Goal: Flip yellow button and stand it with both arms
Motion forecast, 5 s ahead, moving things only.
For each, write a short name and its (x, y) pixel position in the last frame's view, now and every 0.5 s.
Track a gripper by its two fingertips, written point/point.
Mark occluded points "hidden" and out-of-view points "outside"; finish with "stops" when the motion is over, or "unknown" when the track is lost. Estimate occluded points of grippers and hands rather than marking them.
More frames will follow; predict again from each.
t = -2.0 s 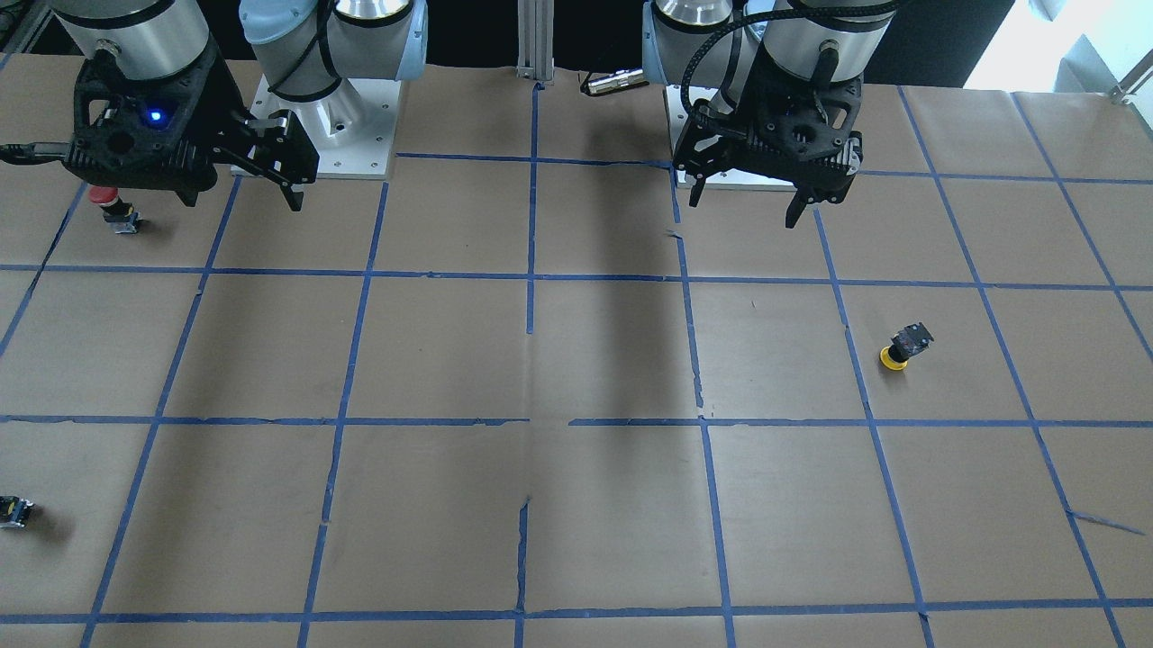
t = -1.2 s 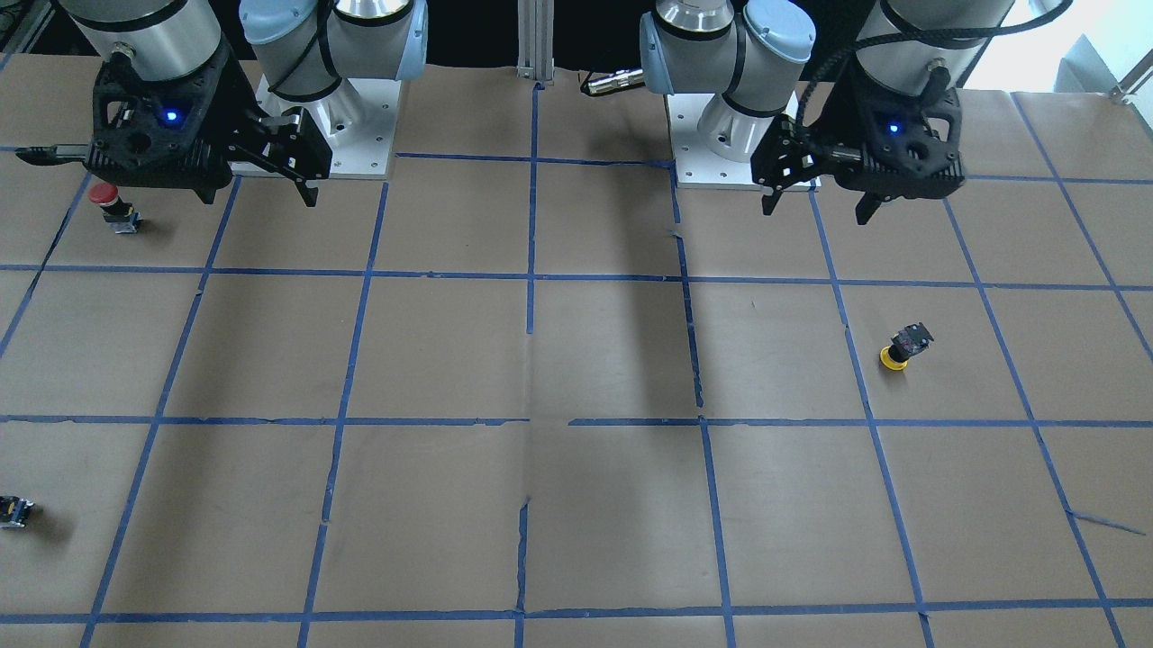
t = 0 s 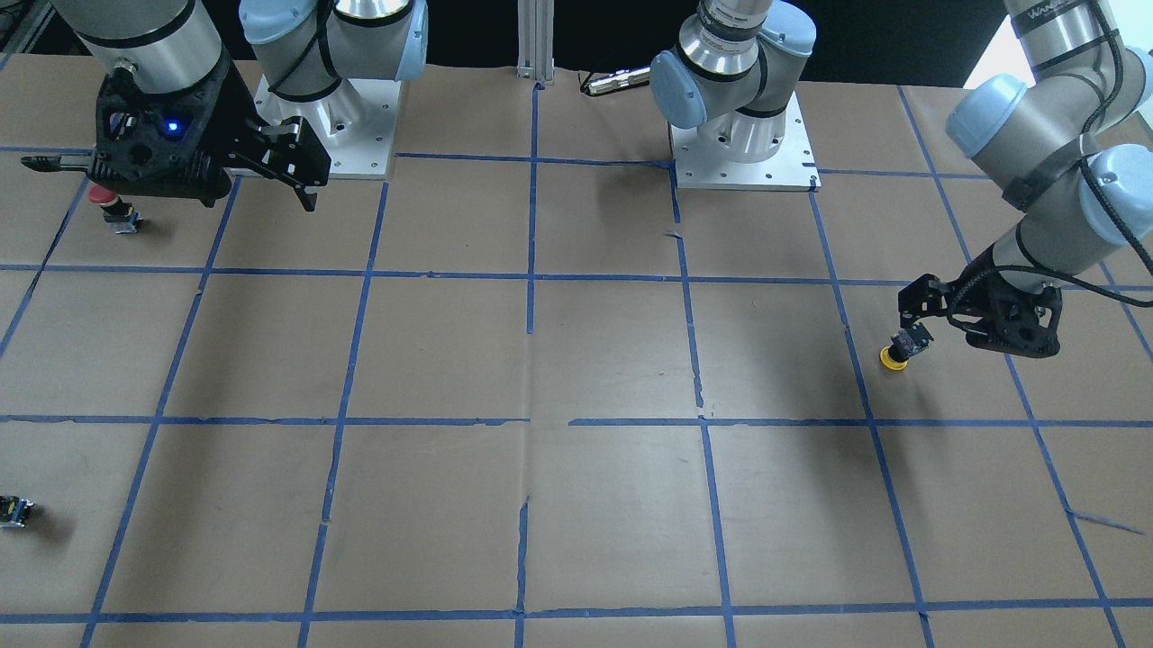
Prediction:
yellow push button: (904, 347) (904, 347) (904, 347) (843, 349) (755, 351) (669, 350) (607, 320) (546, 291) (491, 259) (460, 217) (440, 196)
robot's left gripper: (967, 334)/(902, 323) (945, 346)/(888, 337) (927, 344)/(883, 337) (910, 340)/(889, 337) (812, 347)/(790, 337) (681, 345)/(661, 331) (543, 307)/(525, 291) (510, 290)/(505, 275) (486, 248)/(492, 230) (455, 207)/(464, 185) (436, 196)/(445, 171)
robot's right gripper: (308, 203)/(217, 199) (305, 205)/(215, 200) (304, 204)/(213, 200) (302, 205)/(211, 201) (301, 210)/(209, 206) (298, 213)/(212, 208) (290, 215)/(210, 206) (295, 216)/(235, 203) (318, 217)/(286, 195) (365, 212)/(347, 189) (403, 199)/(384, 176)

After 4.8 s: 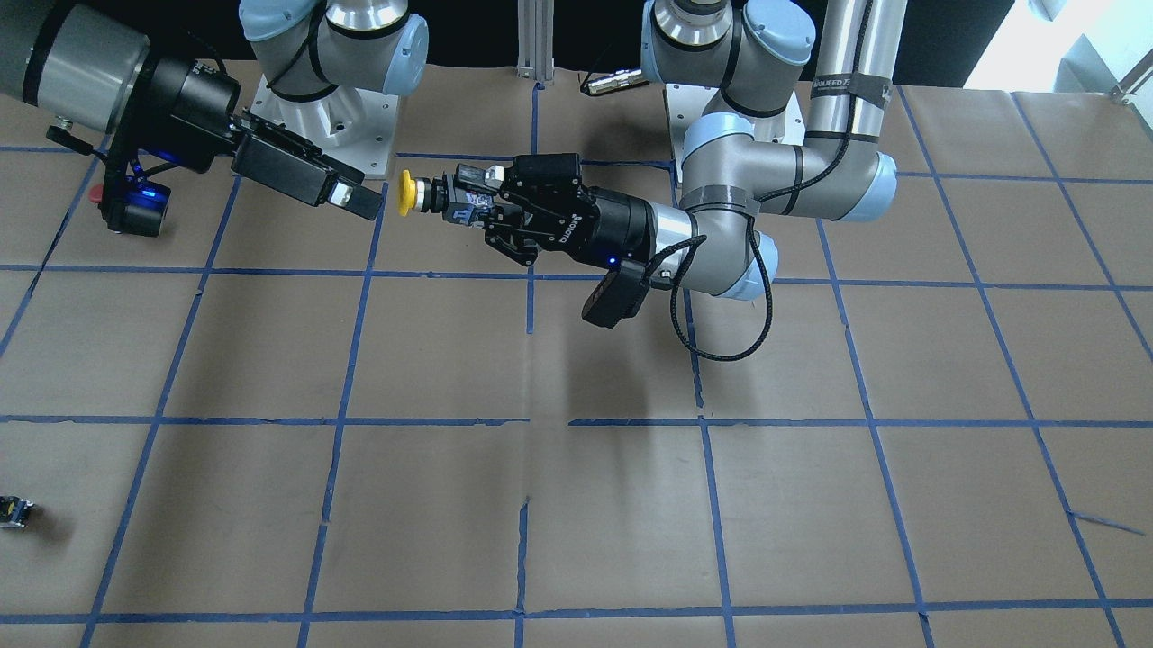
yellow push button: (445, 196) (434, 196) (432, 196) (432, 196) (425, 199) (401, 207) (284, 239) (168, 270) (74, 300) (59, 321) (45, 342)
robot's left gripper: (444, 197)/(452, 174) (433, 196)/(441, 172) (432, 195)/(439, 172) (431, 197)/(439, 174) (433, 205)/(446, 165) (447, 210)/(456, 146) (498, 245)/(452, 194) (623, 285)/(552, 276) (667, 272)/(595, 273) (667, 266)/(595, 268) (670, 255)/(598, 257)
robot's right gripper: (377, 206)/(362, 183) (417, 195)/(396, 171) (415, 200)/(396, 176) (417, 201)/(404, 183) (416, 199)/(407, 186) (390, 209)/(381, 195) (260, 246)/(254, 234) (167, 262)/(146, 258) (73, 298)/(35, 302) (43, 327)/(3, 333) (54, 338)/(19, 344)

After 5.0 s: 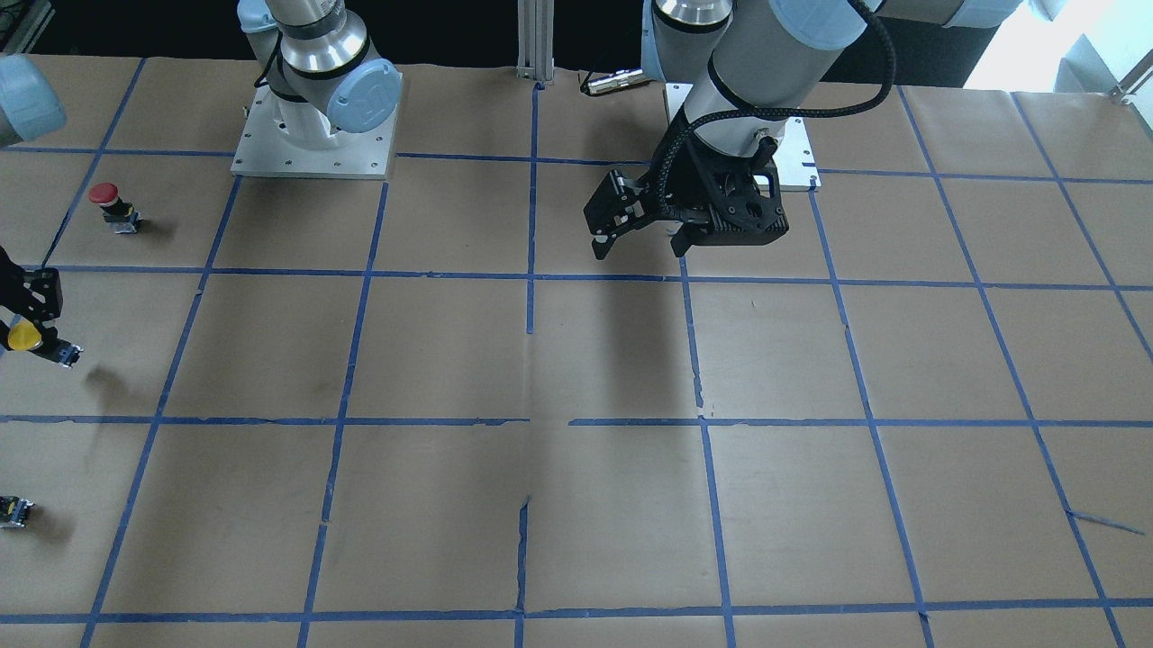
yellow push button: (43, 344) (60, 342) (66, 342) stops
robot's left gripper: (672, 254)/(600, 256) (730, 241)/(654, 243) (774, 227)/(697, 230) (781, 222)/(703, 225) stops
robot's right gripper: (55, 338)/(20, 344) (72, 336)/(39, 342) (78, 334)/(45, 340) (88, 325)/(24, 337) (62, 306)/outside (82, 243)/(4, 245) (251, 139)/(163, 142) (310, 153)/(226, 154) (312, 163)/(229, 162) (298, 167)/(212, 161) (318, 165)/(232, 163)

